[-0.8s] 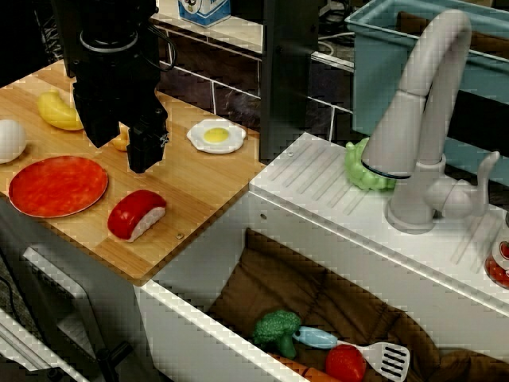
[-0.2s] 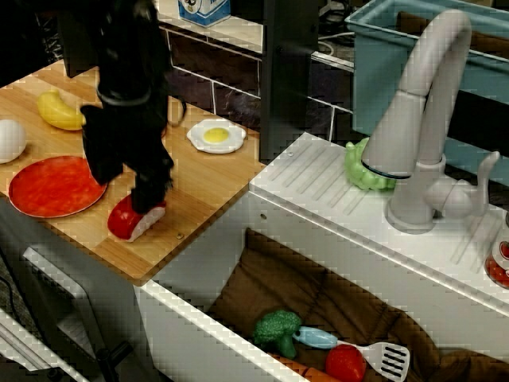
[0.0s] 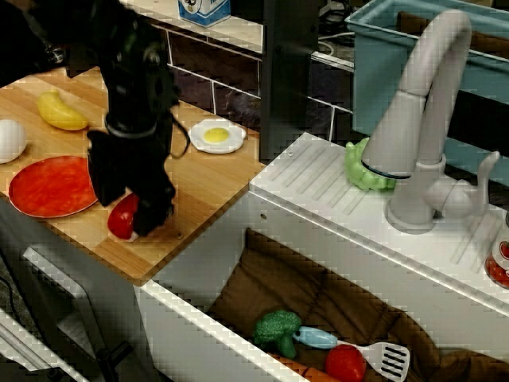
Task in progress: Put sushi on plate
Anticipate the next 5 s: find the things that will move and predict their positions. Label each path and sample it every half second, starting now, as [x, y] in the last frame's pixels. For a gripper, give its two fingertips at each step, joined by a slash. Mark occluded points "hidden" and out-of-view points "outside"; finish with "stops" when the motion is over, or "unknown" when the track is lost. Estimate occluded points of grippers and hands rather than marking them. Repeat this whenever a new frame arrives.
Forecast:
red and white sushi: [137, 215] [137, 210] [140, 188] [122, 118] [60, 107] [40, 167] [31, 202] [36, 199] stops
black robot gripper: [106, 203]/[143, 233] [101, 215]/[136, 243] [107, 198]/[139, 220] [85, 130]/[117, 146] [24, 121]/[54, 133] [25, 132]/[58, 148] [25, 139]/[60, 157] [25, 139]/[60, 157] [25, 139]/[60, 157] [43, 107]/[79, 124] [61, 75]/[97, 90]

